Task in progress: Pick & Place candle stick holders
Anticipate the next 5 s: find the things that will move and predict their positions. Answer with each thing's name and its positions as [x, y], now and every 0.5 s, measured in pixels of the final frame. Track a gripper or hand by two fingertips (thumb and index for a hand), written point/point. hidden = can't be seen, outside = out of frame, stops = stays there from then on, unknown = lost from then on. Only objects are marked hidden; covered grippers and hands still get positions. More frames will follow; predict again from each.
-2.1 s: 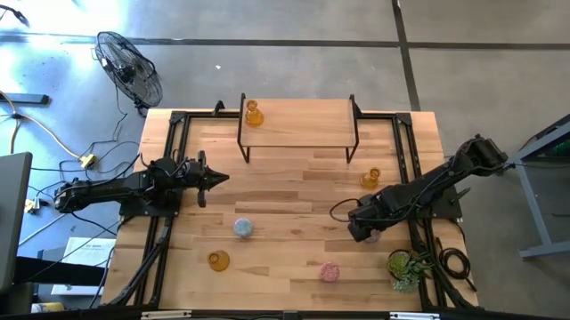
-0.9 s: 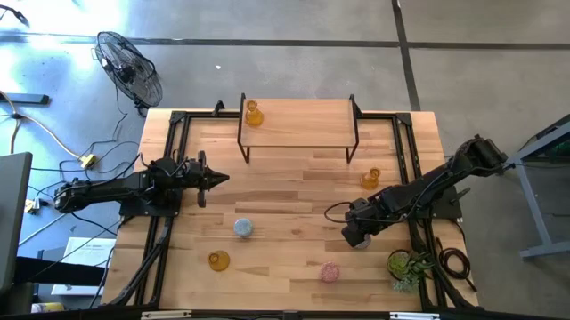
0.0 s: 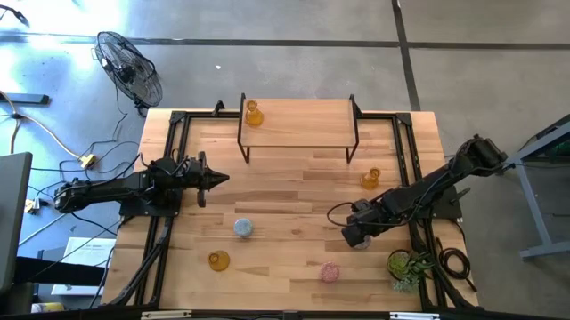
robot's right gripper: [354, 241]/[367, 235] [350, 239]/[363, 233] [349, 239]/[362, 234] [348, 239]/[364, 233] [346, 238]/[362, 232] [346, 242]/[362, 235] [346, 243]/[362, 235] [346, 243]/[361, 234] [347, 245]/[363, 237] [349, 243]/[362, 236] [342, 236]/[355, 228]

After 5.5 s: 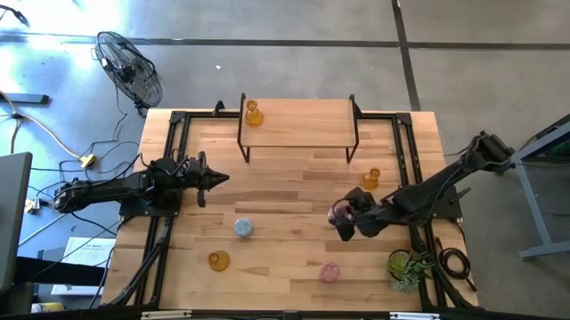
purple glass candle holder: [339, 214] [330, 171] [330, 124] hidden [335, 102] [334, 107] [335, 112] stops
robot's right gripper: [329, 220]/[338, 210] [321, 176]/[329, 161] [326, 123]/[338, 108] [327, 105]/[340, 94] [327, 106]/[340, 97] [326, 114]/[338, 106] [327, 118]/[338, 110] [328, 122]/[340, 113] [326, 123]/[341, 111] [327, 123]/[341, 109] [323, 112]/[337, 96]

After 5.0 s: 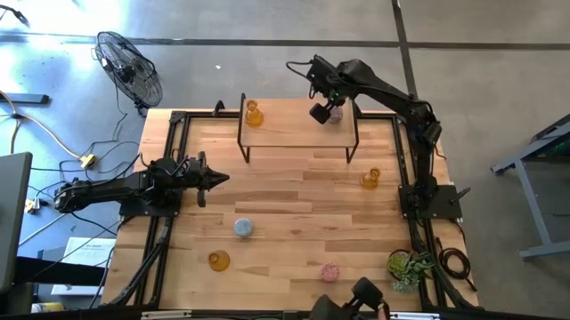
robot's left gripper: [230, 179]/[230, 179] [230, 179]/[230, 179] [230, 179]/[230, 179] [229, 174]/[229, 174] [228, 172]/[228, 172] [227, 175]/[227, 175] [227, 179]/[227, 181] [229, 172]/[227, 185] [223, 171]/[218, 186] [218, 159]/[214, 176] [224, 187]/[215, 203]
robot's right gripper: [323, 112]/[337, 96] [307, 103]/[323, 85] [291, 152]/[301, 128] [300, 174]/[313, 150] [300, 190]/[314, 165] [301, 194]/[314, 168] [301, 194]/[314, 168] [301, 195]/[314, 169] [307, 199]/[320, 172] [343, 197]/[358, 167] [363, 190]/[375, 166]

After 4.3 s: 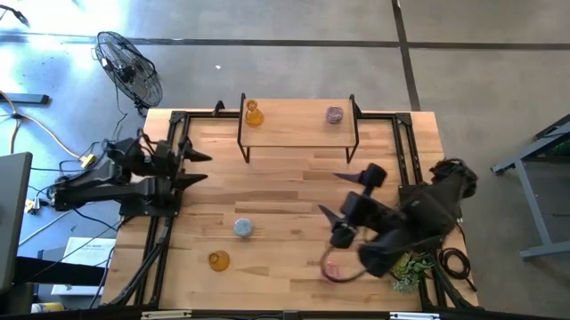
robot's left gripper: [214, 160]/[210, 176] [225, 175]/[219, 191] [229, 195]/[221, 212] [238, 225]/[228, 241] [231, 239]/[220, 256] [223, 246]/[214, 263] [218, 252]/[209, 268] [215, 253]/[205, 268] [217, 250]/[208, 266] stops
robot's right gripper: [322, 202]/[337, 173] [366, 184]/[380, 159] [359, 200]/[368, 174] [358, 202]/[367, 177] [355, 212]/[361, 187] [353, 216]/[357, 192] [352, 218]/[356, 195] [348, 222]/[353, 199] [346, 225]/[350, 203] stops

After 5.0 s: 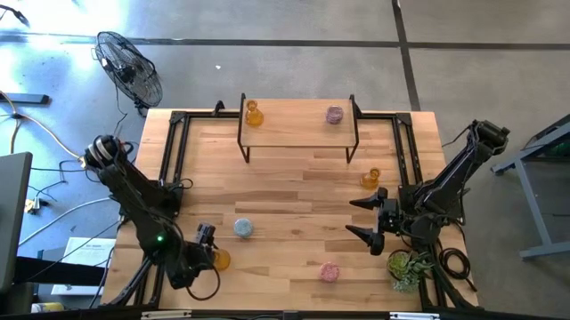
amber glass candlestick holder: [219, 260] [219, 260] [219, 260] [219, 261] [222, 260] [228, 260] [235, 261] [252, 232] [273, 172] [278, 134] [278, 125]
robot's left gripper: [218, 249]/[211, 265] [221, 251]/[214, 267] [221, 251]/[215, 266] [220, 253]/[216, 264] [221, 250]/[217, 260] [227, 253]/[224, 263] [233, 255]/[229, 266] [252, 224]/[247, 235] [271, 156]/[268, 169] [278, 117]/[277, 128] [278, 91]/[278, 101]

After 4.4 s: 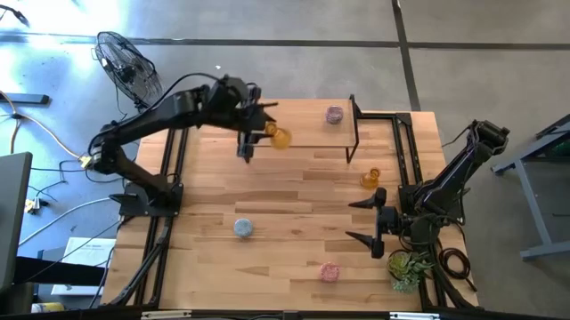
amber glass candlestick holder: [278, 136] [278, 127] [278, 118] [278, 109] stops
hand on the left: outside outside outside [230, 308]/[238, 292] [233, 306]/[240, 290] [238, 304]/[243, 288] [243, 302]/[247, 287] outside outside outside outside
robot's left gripper: [275, 122]/[274, 134] [279, 94]/[279, 104] [278, 92]/[279, 102] [277, 96]/[278, 105] [279, 98]/[280, 106] [279, 98]/[281, 111] [289, 87]/[291, 101] [286, 122]/[284, 139] [271, 160]/[266, 177] [260, 194]/[254, 211] [260, 214]/[254, 230]

